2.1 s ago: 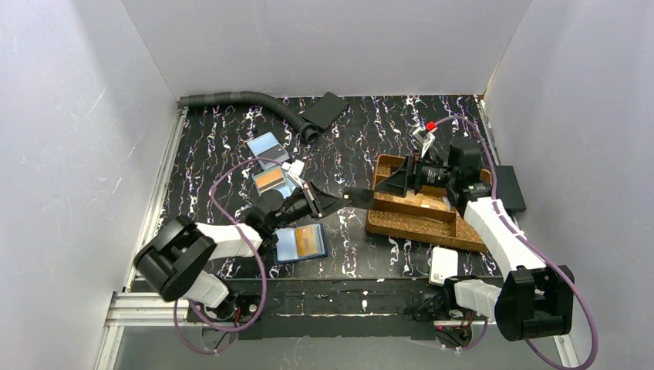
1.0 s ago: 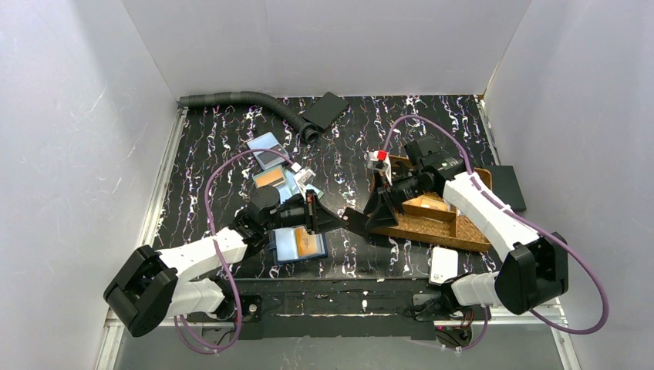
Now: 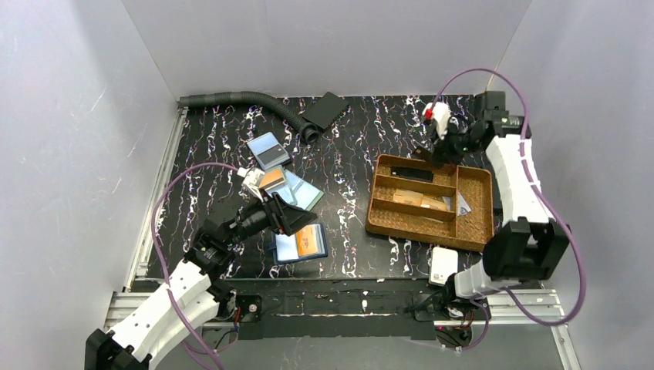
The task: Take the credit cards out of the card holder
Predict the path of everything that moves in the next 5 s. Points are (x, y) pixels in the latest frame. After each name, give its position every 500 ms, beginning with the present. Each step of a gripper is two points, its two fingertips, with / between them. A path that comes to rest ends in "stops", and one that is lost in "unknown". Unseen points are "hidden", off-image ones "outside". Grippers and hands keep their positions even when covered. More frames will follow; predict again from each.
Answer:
black credit card: (425, 155) (423, 166) (422, 171) stops
robot's left gripper: (303, 210)/(317, 214) (294, 224)/(309, 224) (291, 229)/(306, 227) (290, 230)/(305, 228) (289, 231)/(304, 228) (289, 232)/(304, 229) (288, 231)/(303, 229) (288, 232)/(303, 230) (287, 233)/(301, 231) (286, 233)/(301, 229) (287, 243)/(305, 235)
robot's right gripper: (429, 159)/(429, 159) (430, 163)/(430, 163) (427, 173)/(427, 173) (425, 176)/(425, 176) (422, 177)/(422, 177) (422, 177)/(422, 177) (422, 178)/(422, 178) (422, 177)/(422, 176) (422, 174)/(422, 172) (426, 161)/(428, 157) (407, 184)/(419, 163)

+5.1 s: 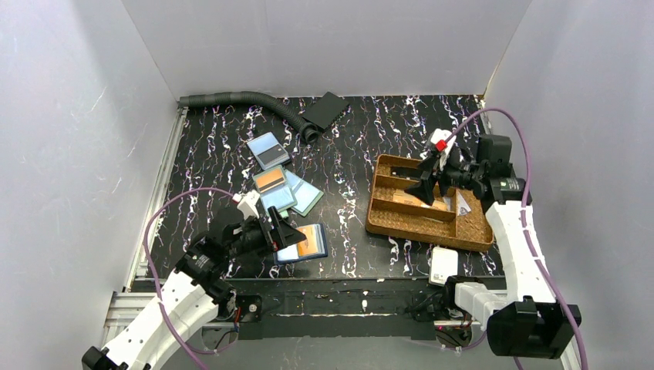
robot's left gripper: (287, 244)/(305, 236) (290, 244)/(306, 236) (291, 245)/(307, 235) (291, 243)/(306, 234) (292, 244)/(305, 233) (291, 245)/(304, 234) (288, 242)/(303, 233) (270, 226)/(292, 222) (240, 187)/(271, 184) (238, 190)/(269, 188) (239, 193)/(269, 192)
robot's right gripper: (404, 188)/(415, 167) (395, 203)/(403, 182) (393, 204)/(400, 184) (393, 205)/(399, 185) (393, 206)/(400, 185) (394, 207)/(401, 186) (397, 204)/(404, 183) (402, 189)/(413, 168) (426, 145)/(452, 134) (436, 134)/(466, 131) (439, 132)/(469, 131)

